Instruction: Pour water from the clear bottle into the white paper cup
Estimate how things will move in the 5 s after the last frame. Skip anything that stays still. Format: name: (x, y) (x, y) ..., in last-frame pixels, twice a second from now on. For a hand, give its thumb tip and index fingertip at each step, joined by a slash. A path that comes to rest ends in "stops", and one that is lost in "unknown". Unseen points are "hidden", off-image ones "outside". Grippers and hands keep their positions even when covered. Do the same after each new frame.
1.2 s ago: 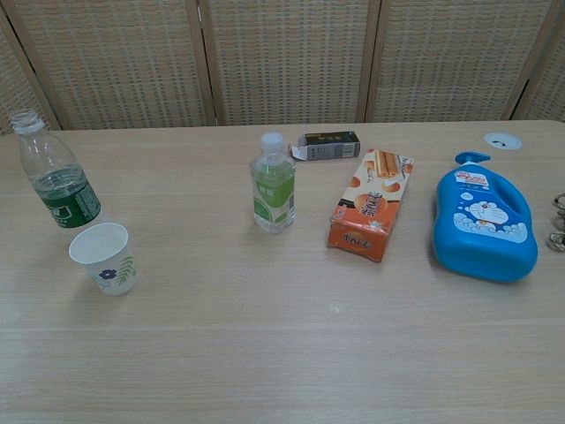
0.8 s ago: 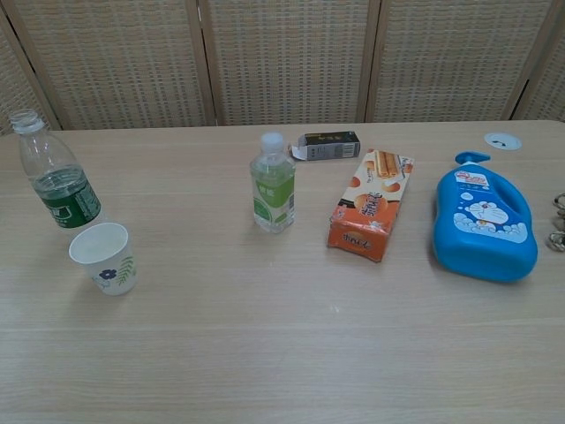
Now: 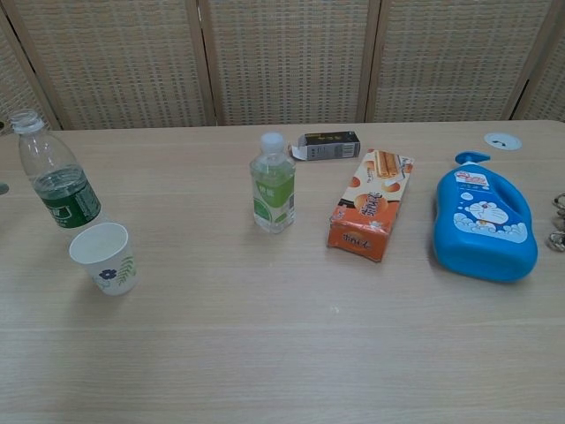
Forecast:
clear bottle with dark green label: (61, 183) (61, 183) (61, 183) (62, 183) (58, 177) (48, 164) (18, 140) (1, 156) (11, 198) (18, 208) (18, 213)
left robot hand: (8, 188)/(4, 125) (50, 197)/(31, 140) (85, 201)/(64, 150) (96, 203)/(81, 155) (91, 191)/(93, 175) (80, 173)/(82, 159) (49, 142)/(56, 124) outside (5, 231)/(11, 176) (13, 237)/(28, 186) (10, 239)/(31, 193)

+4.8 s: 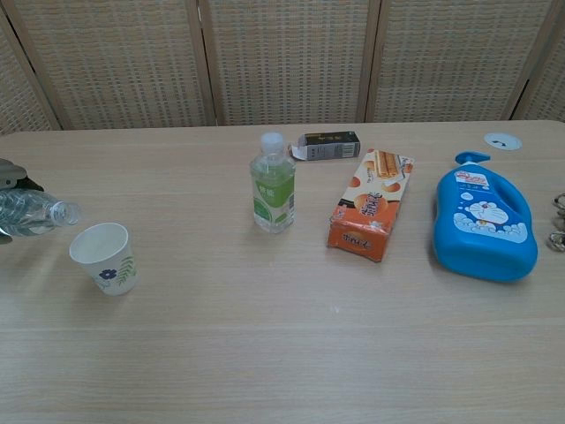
clear bottle with dark green label: (18, 212) (19, 216) (18, 210) (24, 188) (36, 139) (58, 129) (75, 155) (88, 171) (90, 176) stops
left robot hand: (11, 239)/(30, 192) (8, 238)/(33, 194) (9, 234)/(30, 188) (34, 218)/(40, 173) (67, 160)/(74, 141) (95, 142)/(94, 127) (109, 164)/(107, 152) (119, 181)/(117, 168) (120, 190)/(113, 165) (103, 195)/(90, 156) (80, 197)/(75, 155)

